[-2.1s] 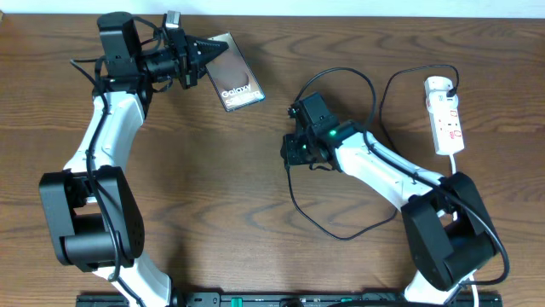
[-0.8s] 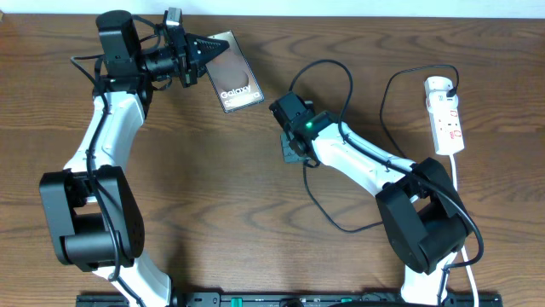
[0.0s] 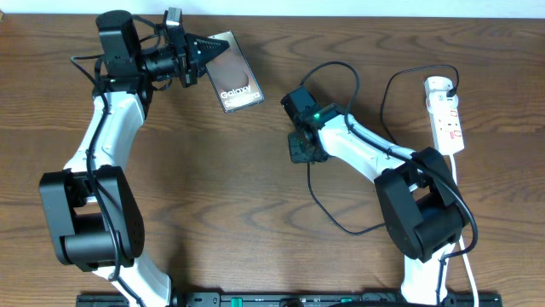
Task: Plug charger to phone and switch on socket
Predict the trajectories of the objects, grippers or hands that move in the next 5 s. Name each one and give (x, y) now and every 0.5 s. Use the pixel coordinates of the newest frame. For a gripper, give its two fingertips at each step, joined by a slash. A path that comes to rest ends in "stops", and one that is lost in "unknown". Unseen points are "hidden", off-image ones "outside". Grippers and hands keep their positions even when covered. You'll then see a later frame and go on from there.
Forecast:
Galaxy phone: (233, 72) (233, 72) (233, 72) (233, 74) (233, 75) (234, 72) (236, 71) (237, 70) (221, 61) (217, 59) (217, 59)
black charger cable: (379, 161) (379, 161) (375, 154) (365, 152) (361, 148) (359, 147) (357, 145) (355, 143) (370, 152) (378, 157) (380, 159)
robot's left gripper: (227, 48)/(227, 47) (227, 49)/(227, 48) (227, 49)/(227, 48) (228, 49)/(228, 48) (228, 49)/(228, 49) (229, 47)/(229, 46) (232, 45)/(232, 44) (232, 45)/(232, 44) (212, 34)/(212, 33) stops
robot's right gripper: (307, 154)/(308, 154) (305, 157)/(305, 157) (289, 141)/(289, 141) (272, 137)/(272, 137) (268, 131)/(268, 131) (262, 130)/(262, 130) (259, 125)/(259, 125) (257, 121)/(257, 121) (277, 139)/(277, 139) (305, 154)/(305, 154) (304, 160)/(314, 158)

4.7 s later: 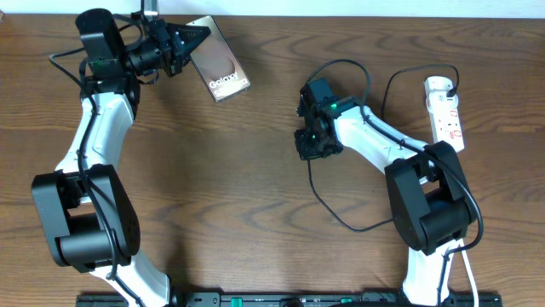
Galaxy phone: (217, 59) (217, 59) (217, 59) (217, 59) (218, 62) (220, 65) (228, 68) (233, 69) stops
black charger cable: (380, 159) (380, 160) (380, 161) (380, 161) (376, 154) (371, 149) (360, 149) (356, 148) (350, 143) stops
robot's left gripper: (208, 33)/(208, 33) (208, 34)/(208, 33) (208, 34)/(208, 33) (208, 34)/(208, 33) (211, 37)/(211, 36) (212, 39)/(212, 39) (227, 42)/(227, 42) stops
robot's right gripper: (305, 154)/(310, 153) (304, 161)/(315, 160) (311, 166)/(322, 165) (308, 166)/(308, 166) (290, 143)/(290, 143) (287, 135)/(287, 135) (264, 146)/(264, 146) (262, 143)/(262, 143) (253, 134)/(253, 134) (251, 135)/(251, 135) (256, 131)/(256, 131)

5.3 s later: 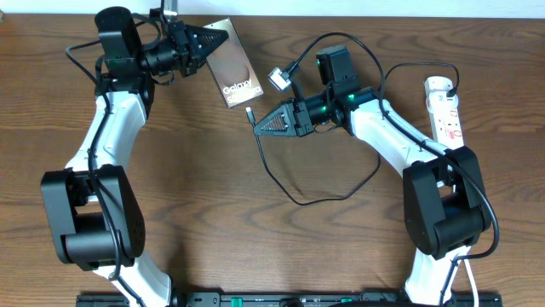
robot's right gripper: (256, 130)/(256, 130) (255, 128)/(255, 128) (255, 128)/(255, 128) (255, 127)/(255, 127) (255, 127)/(255, 127) (254, 128)/(254, 128) (253, 125)/(253, 125) (252, 123)/(252, 123) (252, 121)/(252, 121) (252, 118)/(252, 118) (251, 117)/(251, 117)

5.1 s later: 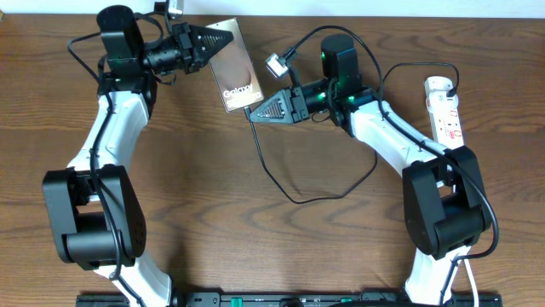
Galaxy phone: (234, 65) (237, 73) (244, 86) (265, 117) (264, 139) (262, 142) stops
black charger cable: (349, 141) (349, 144) (351, 149) (360, 163) (362, 169) stops
robot's left gripper: (231, 38)/(232, 38) (235, 46)/(235, 46) (245, 64)/(246, 64) (269, 96)/(269, 95) (266, 119)/(266, 119) (266, 122)/(266, 122) (263, 126)/(263, 125) (258, 127)/(266, 124) (249, 130)/(258, 127) (238, 128)/(248, 125) (219, 128)/(229, 125)
robot's right gripper: (252, 117)/(251, 116) (259, 119)/(260, 120) (295, 108)/(306, 108) (309, 116)/(325, 117) (304, 120)/(323, 120) (302, 122)/(325, 120) (305, 121)/(327, 119) (305, 121)/(328, 119) (305, 121)/(328, 120) (306, 122)/(329, 121) (307, 116)/(329, 114)

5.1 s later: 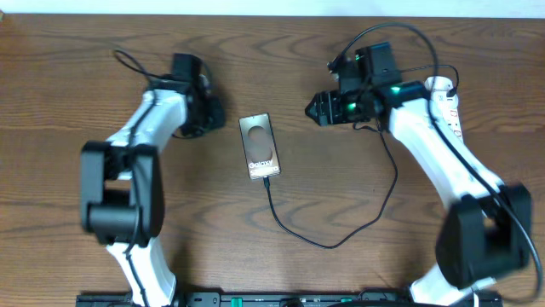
robot's left gripper: (208, 123)/(219, 119) (178, 84)/(194, 79) (166, 86)/(203, 75) stops
robot's right gripper: (309, 109)/(333, 107) (404, 102)/(439, 115) (469, 107)/(502, 125) (472, 114)/(501, 134) (479, 114)/(506, 132) (466, 112)/(496, 127) (459, 111)/(493, 122) (458, 113)/(492, 124) (458, 110)/(492, 123) (457, 110)/(490, 123) (455, 110)/(488, 123)

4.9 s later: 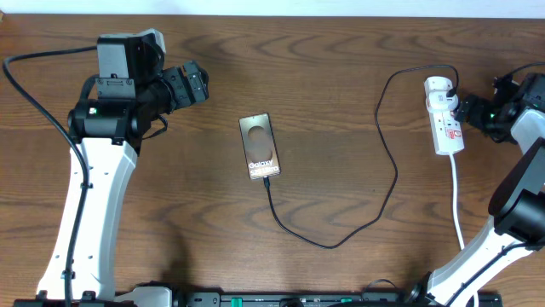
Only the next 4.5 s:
robot's right gripper: (455, 109)/(488, 123) (455, 110)/(488, 126) (455, 111)/(487, 128) (439, 116)/(471, 131) (443, 119)/(479, 134) (454, 130)/(503, 138) (439, 196)/(497, 203) (446, 191)/(510, 192) (423, 158)/(484, 143) (392, 175)/(442, 162)

